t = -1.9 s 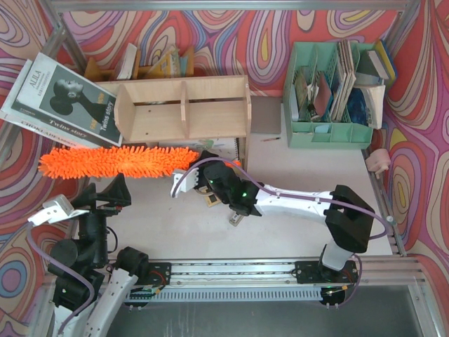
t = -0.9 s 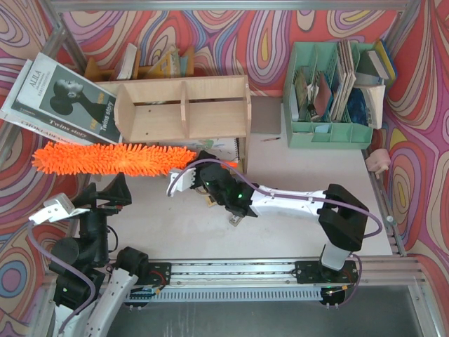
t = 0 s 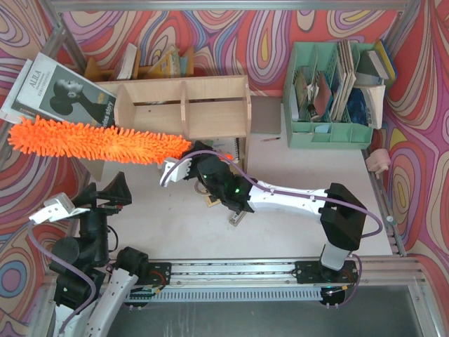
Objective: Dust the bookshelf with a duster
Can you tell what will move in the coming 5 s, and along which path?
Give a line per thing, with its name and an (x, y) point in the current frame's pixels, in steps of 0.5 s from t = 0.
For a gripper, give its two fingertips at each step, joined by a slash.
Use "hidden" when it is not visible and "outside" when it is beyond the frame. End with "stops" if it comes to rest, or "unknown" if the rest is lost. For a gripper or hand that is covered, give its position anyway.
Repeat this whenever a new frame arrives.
orange fluffy duster: (111, 144) (124, 148) (118, 141) (117, 153) (120, 148) (127, 152) (135, 158) (138, 160) (123, 149) (118, 155) (133, 166)
robot's right gripper: (194, 146)/(196, 140) (205, 150)/(206, 144) (200, 150)/(202, 144) (197, 161)/(199, 155) (203, 158)/(205, 152) (196, 155)/(199, 149) (205, 167)/(207, 161) (220, 172)/(222, 166) (199, 155)/(202, 149) (201, 180)/(203, 174) (205, 191)/(208, 185)

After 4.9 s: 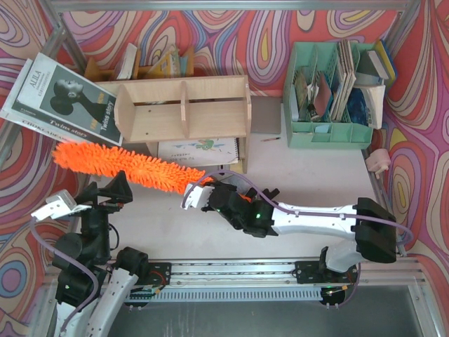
orange fluffy duster: (141, 171) (106, 150) (104, 143) (110, 140) (106, 139) (100, 139) (97, 141) (105, 140) (107, 140) (102, 142) (109, 141)
robot's right gripper: (212, 188)/(215, 181) (183, 196)/(187, 189) (169, 203)/(174, 198) (170, 207)/(175, 202) (156, 207)/(161, 201) (159, 211)/(164, 206) stops

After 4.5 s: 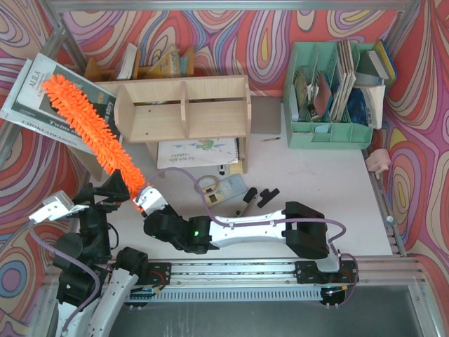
orange fluffy duster: (102, 143) (109, 141) (111, 128) (112, 104) (113, 86) (112, 99) (128, 114) (137, 116) (139, 117) (144, 116) (145, 117)
robot's right gripper: (154, 215)/(159, 210) (157, 211)/(162, 207) (157, 207)/(163, 202) (153, 190)/(160, 186) (145, 173)/(153, 169) (155, 179)/(162, 175) (167, 191)/(174, 187) (180, 188)/(187, 184) (173, 194)/(179, 190) (195, 186)/(202, 183) (169, 198)/(176, 195)

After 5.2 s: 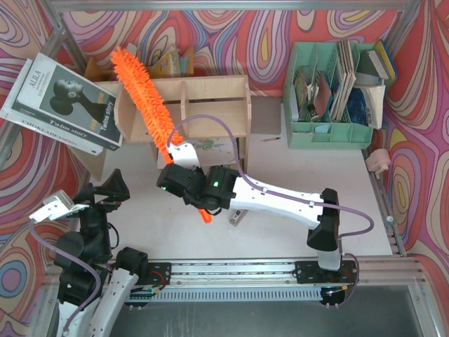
orange fluffy duster: (154, 116) (131, 120) (150, 117) (176, 110) (184, 103) (199, 96) (227, 92) (236, 84) (203, 98) (236, 89) (228, 87)
robot's right gripper: (188, 191)/(195, 188) (166, 196)/(173, 192) (184, 193)/(191, 189) (202, 186)/(210, 184) (210, 176)/(218, 173) (208, 180)/(215, 178) (239, 172)/(246, 171) (226, 163)/(234, 162) (212, 175)/(219, 173) (237, 166)/(244, 166) (226, 165)/(234, 164)

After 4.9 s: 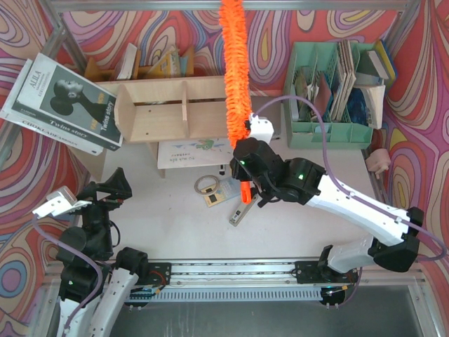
orange fluffy duster: (237, 82) (179, 111) (156, 137) (167, 154) (163, 151) (176, 151) (172, 156) (162, 163) (172, 161) (175, 161) (176, 163)
robot's right gripper: (231, 164)/(238, 163) (199, 189)/(205, 185) (192, 212)/(198, 208) (203, 224)/(209, 220) (196, 225)/(202, 221) (208, 221)/(215, 218) (202, 231)/(209, 228) (194, 236)/(201, 232) (199, 234)/(206, 232) (176, 242)/(183, 239) (196, 242)/(203, 240)

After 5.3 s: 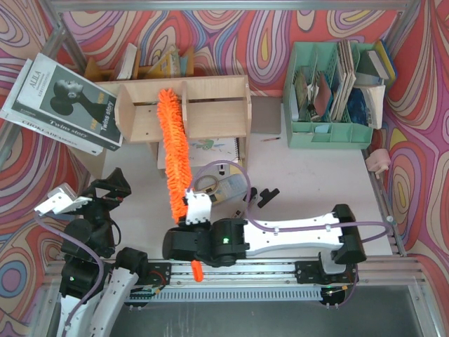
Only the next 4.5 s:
orange fluffy duster: (177, 164) (161, 166) (154, 167) (149, 170) (152, 173) (167, 170) (175, 168) (165, 170) (174, 163) (172, 163)
robot's right gripper: (182, 243)/(190, 241) (177, 246)/(185, 244) (176, 242)/(184, 240) (161, 249)/(169, 246) (169, 250)/(176, 248) (181, 249)/(189, 247) (172, 248)/(180, 246) (182, 249)/(189, 247) (177, 242)/(184, 240) (186, 241)/(194, 240)

